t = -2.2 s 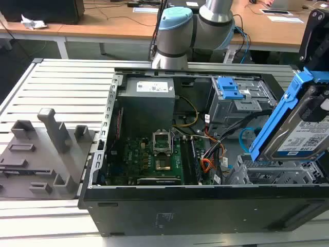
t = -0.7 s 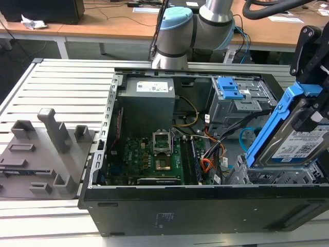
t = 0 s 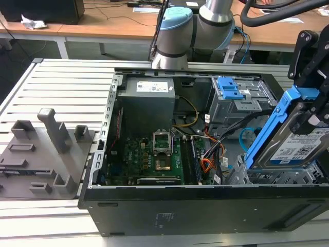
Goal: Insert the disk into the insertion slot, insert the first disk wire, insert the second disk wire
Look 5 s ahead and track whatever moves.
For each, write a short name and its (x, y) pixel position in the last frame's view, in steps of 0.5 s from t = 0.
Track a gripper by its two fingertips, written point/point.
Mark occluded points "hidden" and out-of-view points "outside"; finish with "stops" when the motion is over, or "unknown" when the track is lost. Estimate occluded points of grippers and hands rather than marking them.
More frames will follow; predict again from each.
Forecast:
hard disk in blue caddy: (297, 131) (295, 133) (294, 133) (294, 129) (294, 129) (292, 131) (290, 133) (288, 135) (287, 137) (285, 139) (284, 141)
gripper: (290, 114)/(300, 129) (288, 117)/(297, 131) (286, 119)/(296, 133) (287, 114)/(296, 127) (287, 113)/(296, 125) (285, 116)/(293, 129) (284, 117)/(292, 130) (282, 120)/(290, 133) (280, 123)/(288, 135) (278, 125)/(286, 137) (278, 126)/(285, 139)

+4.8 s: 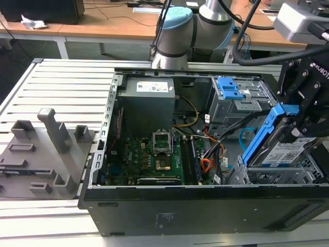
hard disk in blue caddy: (284, 140) (283, 142) (282, 143) (281, 145) (271, 160) (265, 169) stops
gripper: (278, 125)/(286, 138) (277, 127)/(284, 140) (275, 130)/(282, 142) (275, 130)/(282, 143) (274, 128)/(283, 144) (275, 131)/(281, 142) (278, 136)/(278, 136) (278, 136)/(278, 136) (282, 136)/(282, 136) (279, 140)/(279, 140) (276, 145)/(276, 145)

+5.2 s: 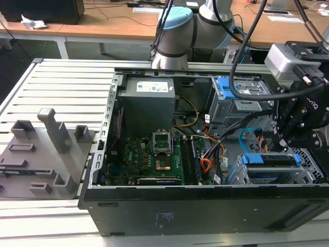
gripper: (275, 146)/(276, 146) (277, 148)/(278, 148) (278, 148)/(278, 148) (278, 148)/(278, 148) (278, 148)/(278, 148) (275, 143)/(281, 154) (281, 142)/(288, 154) (285, 142)/(292, 153) (288, 139)/(295, 151) (291, 134)/(298, 146) (290, 132)/(297, 144)

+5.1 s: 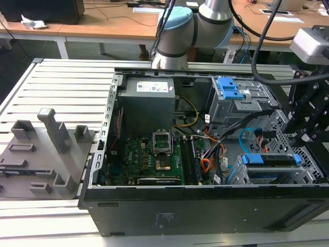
gripper: (289, 131)/(296, 142) (285, 126)/(292, 137) (284, 125)/(290, 136) (279, 125)/(286, 135) (273, 122)/(279, 132) (268, 126)/(274, 136) (266, 129)/(272, 139) (267, 131)/(271, 137) (268, 133)/(270, 136) (270, 132)/(272, 136) (274, 139)/(276, 142)

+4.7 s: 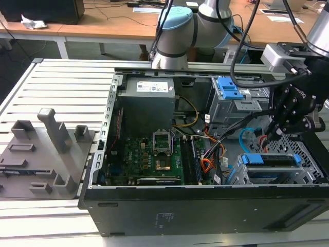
multicoloured power wire with black plug: (266, 141) (269, 145) (269, 147) (270, 148) (271, 149) (272, 150) stops
gripper: (272, 134)/(274, 137) (275, 140)/(277, 144) (277, 144)/(279, 148) (278, 145)/(280, 149) (278, 146)/(280, 150) (279, 148)/(282, 152) (280, 149)/(283, 153) (281, 150)/(283, 154) stops

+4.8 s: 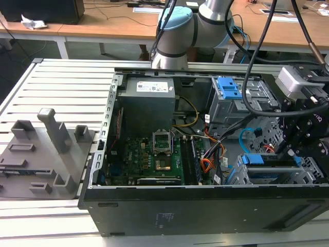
gripper: (282, 152)/(284, 155) (281, 150)/(285, 157) (286, 144)/(291, 151) (290, 138)/(295, 145) (291, 138)/(295, 145) (293, 141)/(293, 141) (293, 141)/(293, 141) (284, 141)/(284, 142) (276, 142)/(276, 142) stops

